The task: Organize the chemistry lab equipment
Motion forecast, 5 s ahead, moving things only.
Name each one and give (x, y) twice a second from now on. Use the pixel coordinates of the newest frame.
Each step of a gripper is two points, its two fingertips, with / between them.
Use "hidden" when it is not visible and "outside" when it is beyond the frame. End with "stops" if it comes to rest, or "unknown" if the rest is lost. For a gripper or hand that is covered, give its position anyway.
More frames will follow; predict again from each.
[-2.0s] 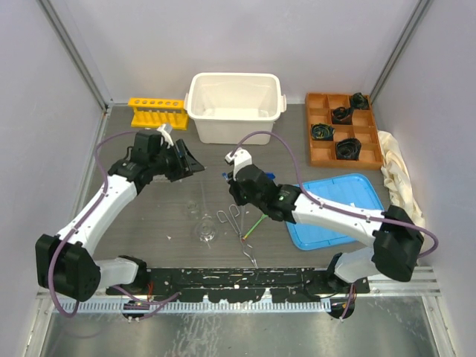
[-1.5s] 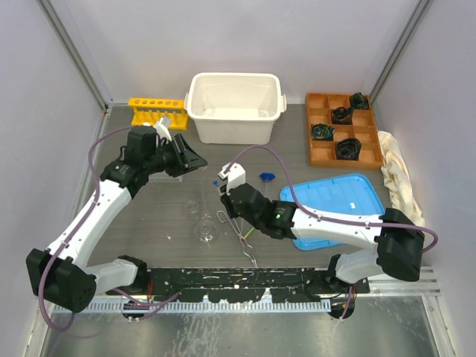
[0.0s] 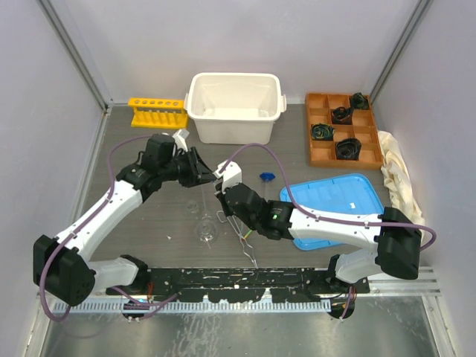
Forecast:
blue-capped test tube: (218, 187) hidden hidden hidden (157, 158) hidden hidden hidden hidden hidden hidden
robot's left gripper: (213, 180)/(217, 177) (215, 179)/(217, 178) (193, 170)/(196, 169) (146, 143)/(149, 143) (145, 146)/(147, 145) (150, 150)/(153, 149) (152, 145)/(154, 144) (152, 146)/(155, 145) (153, 149)/(156, 148) (154, 151)/(157, 150) (150, 153)/(164, 147)
robot's right gripper: (219, 194)/(222, 192) (219, 195)/(224, 192) (223, 195)/(235, 188) (240, 197)/(252, 191) (245, 190)/(257, 186) (247, 188)/(258, 185) (247, 187)/(258, 184) stops

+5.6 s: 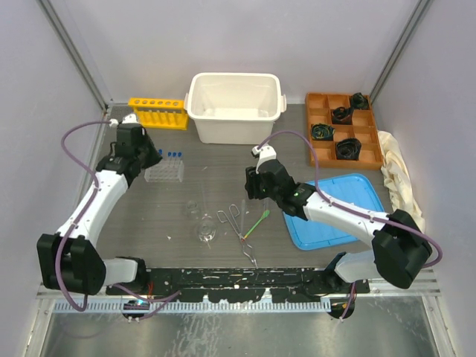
blue-capped test tube: (161, 158) (161, 158) hidden hidden hidden hidden (156, 119) stops
clear test tube rack: (164, 170) (164, 170) (164, 168) (162, 158) (160, 147) (159, 139) (158, 134) stops
robot's left gripper: (158, 156)/(159, 155) (170, 186)/(171, 185) (171, 179)/(172, 179) (169, 174)/(170, 173) (164, 157)/(164, 157) (162, 153)/(163, 153) (154, 145)/(155, 145) (156, 147)/(158, 146) (166, 115)/(176, 110) (168, 92)/(180, 88) (177, 100)/(187, 96)
robot's right gripper: (247, 186)/(258, 183) (248, 184)/(258, 181) (248, 185)/(259, 182) (249, 186)/(260, 183) (249, 187)/(260, 183) (251, 184)/(262, 181) (251, 183)/(262, 180) (250, 180)/(262, 177) (248, 131)/(273, 126) (272, 100)/(294, 99) (277, 94)/(297, 95)

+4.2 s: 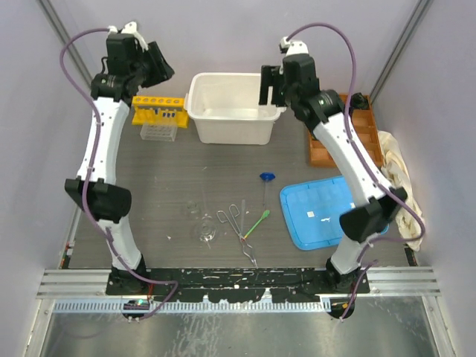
white plastic bin: (235, 108) (235, 108) (235, 108) (235, 108) (227, 115) (214, 127) (198, 148) (187, 152) (181, 150) (176, 147) (177, 142)
robot's left gripper: (161, 77)/(173, 72) (175, 101)/(185, 97) (178, 99)/(187, 96) (186, 102)/(192, 99) (189, 114)/(195, 112) (172, 134)/(179, 132) (150, 156)/(159, 154) (137, 165)/(147, 163) (123, 161)/(132, 159) (124, 159)/(132, 157) (129, 151)/(136, 149)
robot's right gripper: (262, 94)/(288, 93) (277, 100)/(298, 100) (272, 98)/(291, 99) (271, 107)/(285, 108) (272, 114)/(276, 114) (258, 128)/(262, 128) (244, 150)/(248, 149) (233, 152)/(237, 151) (220, 143)/(224, 141) (217, 148)/(222, 146) (220, 145)/(225, 143)

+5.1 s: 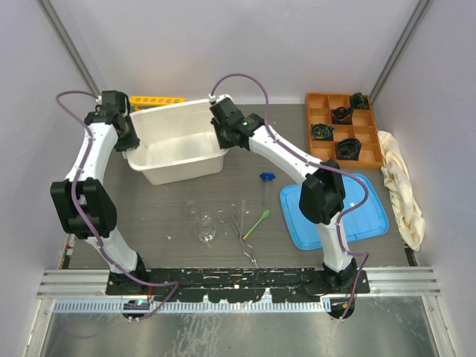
white plastic bin: (177, 141) (190, 141) (204, 151) (207, 156) (205, 153) (203, 143) (206, 150) (206, 151) stops
round glass flask: (206, 228) (206, 228) (205, 240) (205, 247) stops
robot's left gripper: (130, 149)/(137, 147) (142, 147)/(148, 146) (155, 157)/(162, 156) (160, 161)/(170, 160) (158, 151)/(178, 149) (157, 139)/(178, 137) (159, 151)/(179, 149) (159, 151)/(180, 149) (159, 150)/(181, 148) (155, 153)/(177, 148) (145, 145)/(167, 138)
robot's right gripper: (221, 144)/(226, 143) (231, 149)/(236, 147) (246, 159)/(252, 157) (252, 164)/(258, 162) (246, 167)/(260, 161) (243, 158)/(260, 152) (242, 155)/(257, 149) (240, 155)/(257, 148) (240, 158)/(260, 152) (241, 160)/(263, 155) (246, 143)/(270, 142)

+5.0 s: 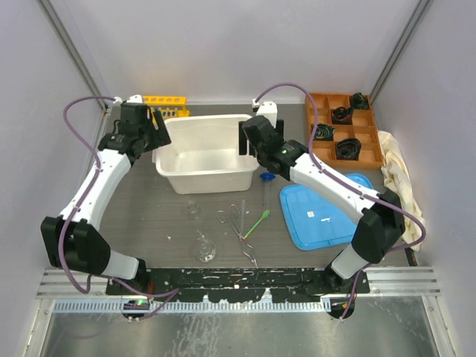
round glass flask: (205, 249) (205, 249) (205, 249) (205, 249) (205, 249) (205, 249) (205, 249) (205, 249) (205, 249) (202, 242) (184, 206)
robot's left gripper: (145, 145)/(167, 138) (151, 143)/(156, 142) (162, 168)/(165, 167) (162, 184)/(166, 183) (163, 187)/(167, 186) (162, 188)/(167, 186) (163, 189)/(168, 188) (163, 190)/(168, 188) (162, 191)/(168, 189) (158, 191)/(164, 189) (151, 165)/(157, 163)
robot's right gripper: (246, 143)/(270, 141) (226, 179)/(233, 176) (208, 229)/(218, 222) (204, 237)/(211, 232) (205, 244)/(211, 239) (204, 245)/(211, 239) (200, 249)/(210, 240) (200, 250)/(210, 242) (200, 249)/(207, 242) (201, 242)/(205, 238) (184, 204)/(190, 199)

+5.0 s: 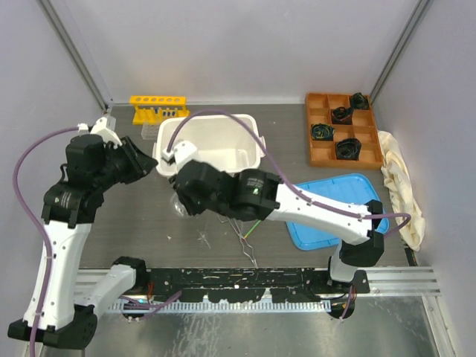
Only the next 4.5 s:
round glass flask: (182, 203) (198, 134) (209, 133) (221, 134) (216, 147) (210, 155) (211, 154) (213, 151) stops
robot's left gripper: (151, 163)/(157, 160) (167, 130)/(172, 128) (175, 116)/(179, 114) (178, 131)/(182, 129) (182, 137)/(186, 135) (178, 141)/(183, 139) (178, 144)/(183, 142) stops
robot's right gripper: (183, 196)/(189, 191) (198, 121)/(204, 118) (201, 127)/(207, 125) (220, 126)/(226, 125) (213, 140)/(219, 138) (207, 154)/(212, 151) (207, 146)/(212, 144) (210, 143)/(215, 141) (209, 143)/(215, 140) (208, 136)/(217, 132)

